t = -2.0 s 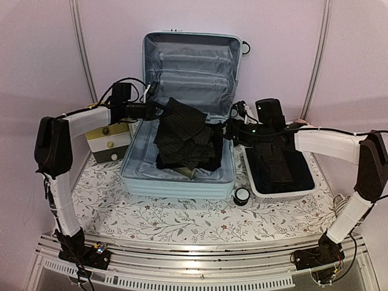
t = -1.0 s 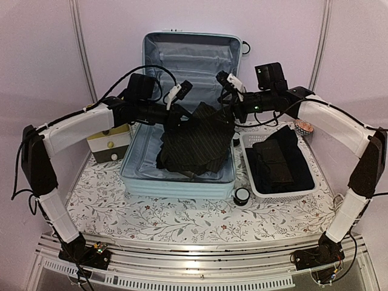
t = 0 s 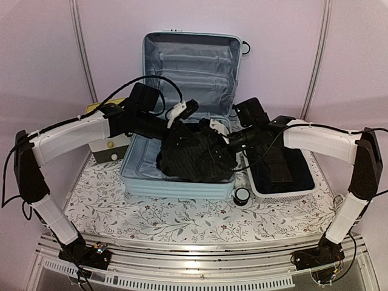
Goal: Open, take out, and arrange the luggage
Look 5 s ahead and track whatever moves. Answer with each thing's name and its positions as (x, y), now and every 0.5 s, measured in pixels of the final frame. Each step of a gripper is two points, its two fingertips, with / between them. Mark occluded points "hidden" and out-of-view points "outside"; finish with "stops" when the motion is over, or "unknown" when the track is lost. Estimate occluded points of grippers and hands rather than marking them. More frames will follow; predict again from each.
dark pinstriped shirt: (198, 155) (210, 142) (223, 128) (250, 128) (272, 126) (281, 114) (274, 102) (272, 119) (273, 146) (273, 154) (274, 154)
robot's left gripper: (198, 141)/(198, 143) (189, 122)/(195, 137) (163, 94)/(177, 111) (160, 103)/(174, 118) (159, 110)/(174, 124) (161, 114)/(176, 127) (163, 116)/(178, 130) (164, 120)/(178, 134) (165, 120)/(179, 133) (164, 118)/(178, 131) (164, 116)/(178, 129)
robot's right gripper: (202, 157)/(202, 155) (209, 140)/(210, 139) (229, 120)/(230, 119) (260, 118)/(262, 119) (280, 115)/(282, 116) (294, 98)/(294, 100) (282, 90)/(282, 92) (286, 143)/(286, 145) (281, 160)/(280, 163) (287, 159)/(286, 183) (290, 141)/(290, 142)

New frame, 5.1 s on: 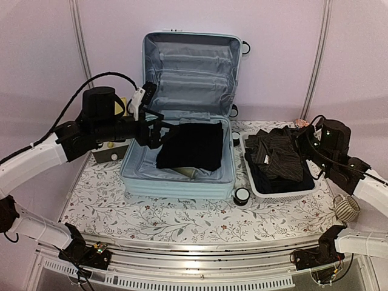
robot's left gripper: (163, 117)/(178, 129) (154, 128)/(172, 133) (153, 147)/(168, 148) (161, 150)/(176, 157) (152, 144)/(168, 153) (136, 137)/(153, 143) (133, 135)/(150, 140) (133, 135)/(150, 140) (130, 135)/(146, 140) (135, 139)/(151, 143) (150, 143)/(163, 152)
robot's right gripper: (288, 130)/(288, 131) (277, 166)/(277, 166) (280, 128)/(281, 130) (239, 140)/(246, 138) (220, 145)/(227, 131) (213, 152)/(216, 133) (207, 165)/(208, 147) (212, 173)/(210, 155) (212, 167)/(211, 156) (209, 155)/(209, 152) (211, 164)/(211, 161)

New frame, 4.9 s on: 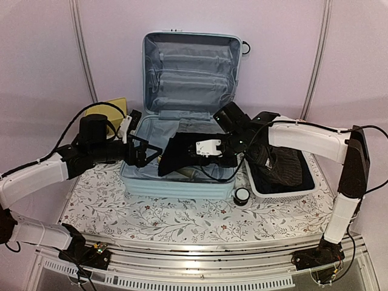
folded black garment: (193, 152) (196, 166) (200, 172) (201, 173) (201, 171) (203, 168) (205, 167) (206, 168) (212, 165) (235, 151) (256, 143)
robot's left gripper: (148, 143)/(162, 151) (150, 145)/(164, 155) (165, 159)/(175, 176) (201, 188)/(202, 220) (208, 188)/(209, 200) (207, 173)/(208, 174) (205, 170)/(205, 172) (204, 170)/(204, 172) (204, 171)/(204, 172) (231, 156)/(232, 157) (276, 145)/(276, 147)
robot's right gripper: (211, 162)/(211, 160) (212, 183)/(211, 181) (213, 164)/(217, 146) (234, 164)/(248, 166) (232, 158)/(246, 167) (231, 158)/(246, 168) (228, 156)/(238, 168) (236, 165)/(246, 178) (234, 167)/(234, 168) (253, 135)/(253, 136) (285, 123)/(286, 123)

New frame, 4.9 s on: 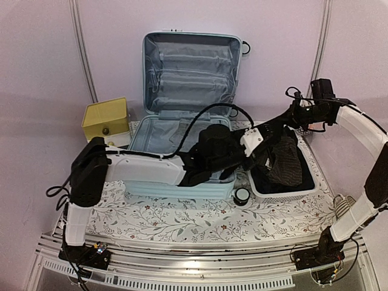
folded black garment: (255, 142) (262, 145) (270, 149) (271, 149) (271, 149) (271, 149) (275, 150) (278, 151) (279, 153) stops
robot's left gripper: (268, 143)/(268, 144) (294, 160)/(294, 161) (310, 163)/(320, 188) (289, 130)/(311, 161) (208, 126)/(231, 145) (156, 122)/(180, 132) (150, 129)/(174, 138) (149, 130)/(173, 139) (150, 131)/(174, 141) (148, 129)/(172, 138) (150, 136)/(171, 140)
robot's right gripper: (280, 119)/(280, 120) (293, 132)/(294, 133) (295, 119)/(302, 122) (296, 121)/(305, 125) (300, 152)/(309, 159) (299, 160)/(307, 167) (299, 160)/(300, 161) (313, 159)/(314, 160) (311, 167)/(319, 175) (285, 134)/(285, 134) (263, 160)/(263, 160)

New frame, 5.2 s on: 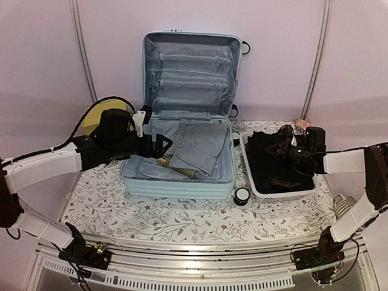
light blue denim shorts: (198, 146) (198, 146) (198, 146) (198, 146) (198, 146) (198, 146) (198, 147) (206, 148) (226, 149) (236, 148) (252, 145)
robot's left gripper: (150, 139)/(171, 143) (152, 143)/(172, 147) (155, 148)/(175, 153) (161, 150)/(181, 156) (160, 149)/(180, 155) (156, 150)/(176, 156) (152, 144)/(173, 151) (146, 143)/(168, 150) stops
robot's right gripper: (267, 149)/(267, 149) (272, 147)/(272, 147) (278, 135)/(280, 136) (238, 136)/(244, 138) (215, 150)/(226, 154) (211, 147)/(222, 154) (209, 146)/(216, 151) (221, 146)/(222, 147) (241, 133)/(242, 134) (249, 134)/(250, 134) (259, 127)/(261, 128)

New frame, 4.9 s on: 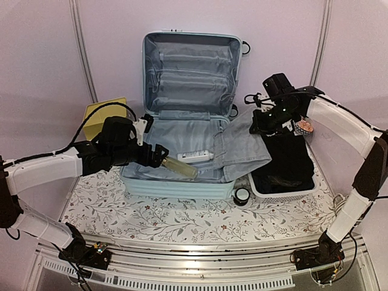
light blue denim shorts: (242, 145) (283, 142) (282, 151) stops
robot's right gripper: (253, 131)/(254, 131) (296, 125)/(298, 125) (292, 151)/(306, 155) (285, 116)/(303, 123) (279, 117)/(289, 130) (276, 140)/(283, 153) (273, 118)/(279, 131) (266, 131)/(274, 145) (284, 133)/(293, 147) (280, 129)/(289, 142) (265, 148)/(273, 160)

